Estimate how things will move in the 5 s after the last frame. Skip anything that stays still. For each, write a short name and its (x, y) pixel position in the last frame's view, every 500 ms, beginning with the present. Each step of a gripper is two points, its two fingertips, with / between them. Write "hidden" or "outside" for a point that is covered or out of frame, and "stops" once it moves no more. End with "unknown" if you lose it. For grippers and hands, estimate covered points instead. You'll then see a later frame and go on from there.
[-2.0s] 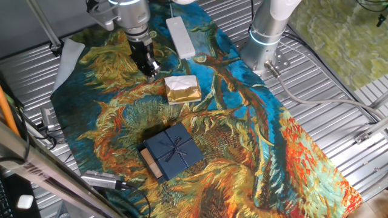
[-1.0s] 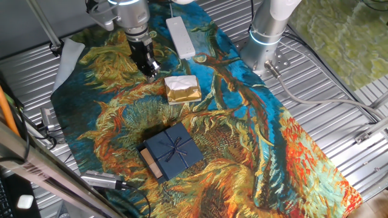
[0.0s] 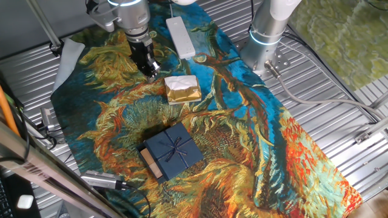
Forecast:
gripper: (151, 80)/(151, 80) (151, 80)/(151, 80) (151, 80)/(151, 80) (151, 80)/(151, 80) (151, 80)/(151, 80) (151, 80)/(151, 80) (151, 82)/(151, 82) (151, 89)/(148, 87) stops

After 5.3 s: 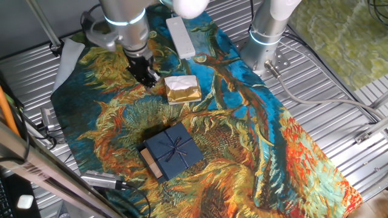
gripper: (150, 90)/(148, 89) (149, 89)/(149, 89) (149, 89)/(149, 89) (150, 89)/(149, 89) (157, 96)/(152, 95) (166, 113)/(157, 111) (175, 132)/(162, 128) (182, 141)/(163, 135) (186, 146)/(166, 138) stops

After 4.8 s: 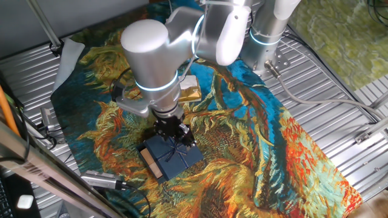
gripper: (188, 147)/(167, 139) (187, 147)/(168, 140) (186, 146)/(169, 142) (186, 144)/(169, 142) (189, 144)/(166, 141) (189, 144)/(166, 141) (194, 151)/(169, 146) (203, 165)/(181, 158) (212, 178)/(190, 170) (219, 182)/(198, 173) (217, 181)/(201, 174)

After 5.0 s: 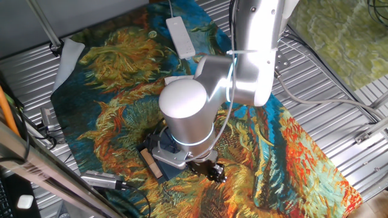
gripper: (217, 181)/(201, 174) (217, 181)/(201, 174) (217, 181)/(201, 174) (214, 180)/(203, 175) (209, 178)/(209, 178) (209, 178)/(209, 178) (209, 178)/(209, 178) (209, 177)/(209, 177) (210, 170)/(210, 170) (210, 170)/(210, 170) (203, 171)/(203, 171)

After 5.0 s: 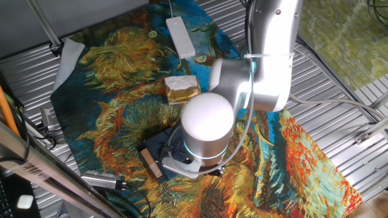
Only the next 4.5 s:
gripper: (203, 171)/(203, 171) (199, 167)/(199, 167) (199, 165)/(199, 165) (198, 163)/(198, 163) (196, 165)/(196, 165) (194, 166)/(194, 166) (193, 166)/(193, 166) (192, 165)/(192, 165) (189, 165)/(189, 165) (185, 163)/(185, 163)

